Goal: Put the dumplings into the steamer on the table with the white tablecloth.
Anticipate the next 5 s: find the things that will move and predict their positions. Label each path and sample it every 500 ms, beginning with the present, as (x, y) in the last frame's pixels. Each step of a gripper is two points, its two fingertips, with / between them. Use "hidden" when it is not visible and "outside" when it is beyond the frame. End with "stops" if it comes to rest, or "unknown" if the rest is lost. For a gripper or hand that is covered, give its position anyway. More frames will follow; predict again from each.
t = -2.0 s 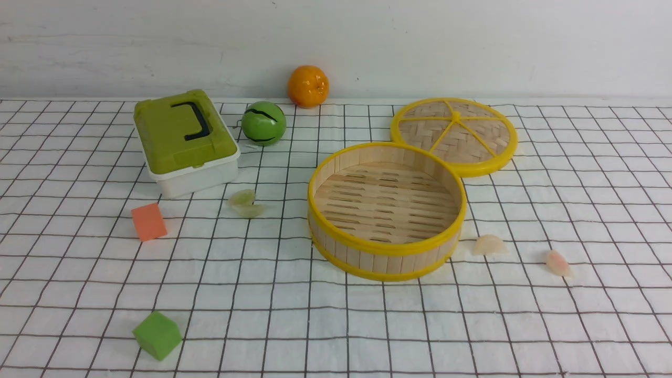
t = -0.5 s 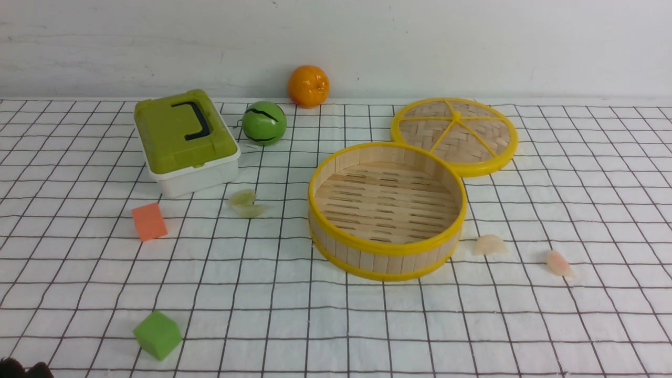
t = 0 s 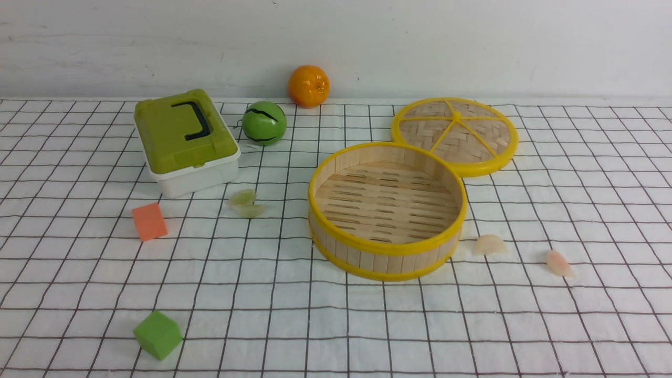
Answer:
pale green dumpling: (249, 210) (249, 210) (249, 210) (249, 210) (249, 210) (249, 210) (257, 210) (261, 230) (273, 234) (288, 201) (304, 167)
robot's left gripper: outside outside outside (146, 278)/(146, 278) (220, 185)/(233, 187) (246, 188)/(265, 196) (249, 210)/(253, 212) (277, 138)/(277, 138) (269, 169)/(270, 169) (260, 222)/(287, 231) (275, 228)/(285, 230)
robot's right gripper: outside outside outside outside (600, 364)/(600, 364) (592, 353)/(593, 353) (591, 351)/(593, 351) (590, 351)/(592, 350) (589, 351)/(592, 349) stops

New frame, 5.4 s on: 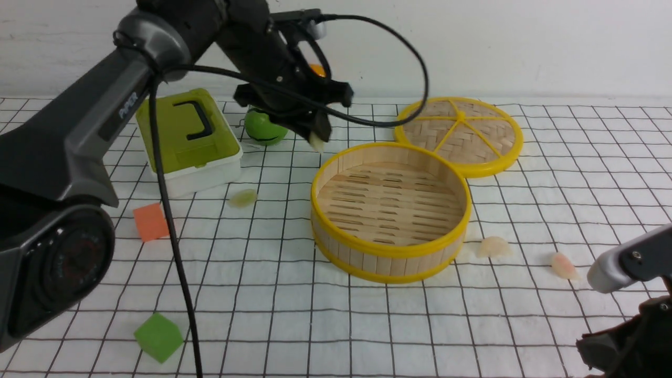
pale green dumpling: (316, 141) (341, 204) (353, 198) stops
pale green dumpling: (243, 197) (243, 197) (243, 197) (243, 197) (243, 197) (243, 197) (243, 204) (295, 196) (385, 178) (383, 190) (382, 201)
robot's left gripper: (318, 130)/(329, 130) (346, 191)/(356, 193) (331, 161)/(360, 168) (231, 164)/(254, 172) (244, 186)/(265, 195) (239, 177)/(261, 184) (242, 195)/(260, 201) (296, 132)/(308, 130) (388, 172)/(400, 171) (378, 191)/(399, 189) (377, 31)/(401, 30)
robot's right gripper: (584, 351)/(589, 348) (581, 350)/(586, 347) (578, 349)/(585, 346) (576, 349)/(584, 345) (575, 349)/(584, 344) (574, 348)/(584, 343) (574, 348)/(585, 343) (573, 347)/(585, 342) (572, 346)/(585, 340) (571, 347)/(584, 340) (583, 316)/(602, 313)

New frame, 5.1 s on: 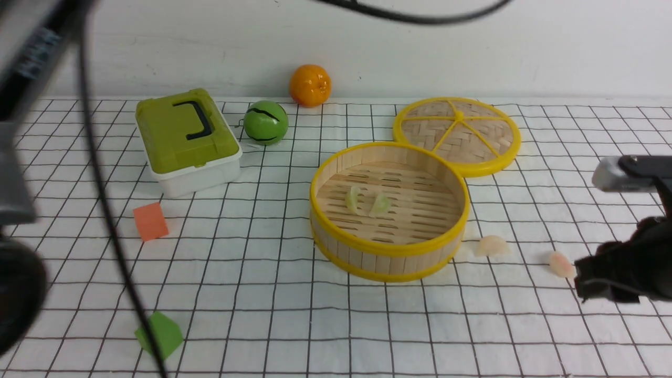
pink dumpling: (562, 265) (564, 270) (567, 276) (504, 198) hidden (410, 209) stops
white dumpling: (491, 246) (491, 246) (491, 246) (491, 246) (491, 246) (491, 246) (491, 246) hidden (516, 193) (466, 186) (429, 206)
robot's left gripper: outside (86, 6)/(93, 7) outside/(1, 315) outside outside outside outside outside outside stops
robot's right gripper: (579, 292)/(603, 290) (540, 240)/(571, 239) (542, 262)/(555, 260) (486, 186)/(499, 187) (406, 199)/(417, 202) (396, 189)/(420, 199) (474, 166)/(504, 167) (486, 249)/(494, 229) (494, 239)/(500, 229) (424, 163)/(436, 163) (418, 197)/(430, 195)

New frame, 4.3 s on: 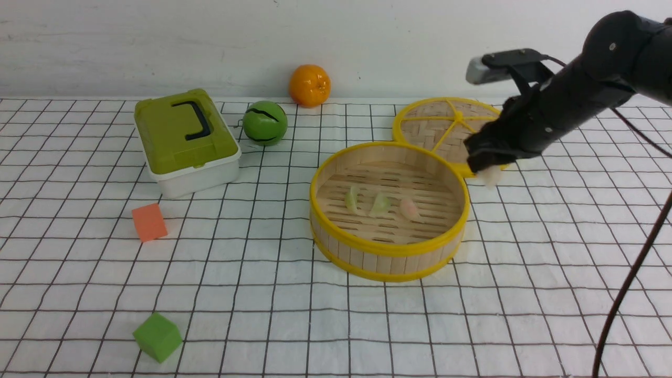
white dumpling: (489, 174) (430, 205) stops
robot's right gripper: (471, 166)/(483, 163) (418, 193)/(429, 192) (411, 195)/(435, 191) (548, 59)/(551, 57) outside outside outside outside stops

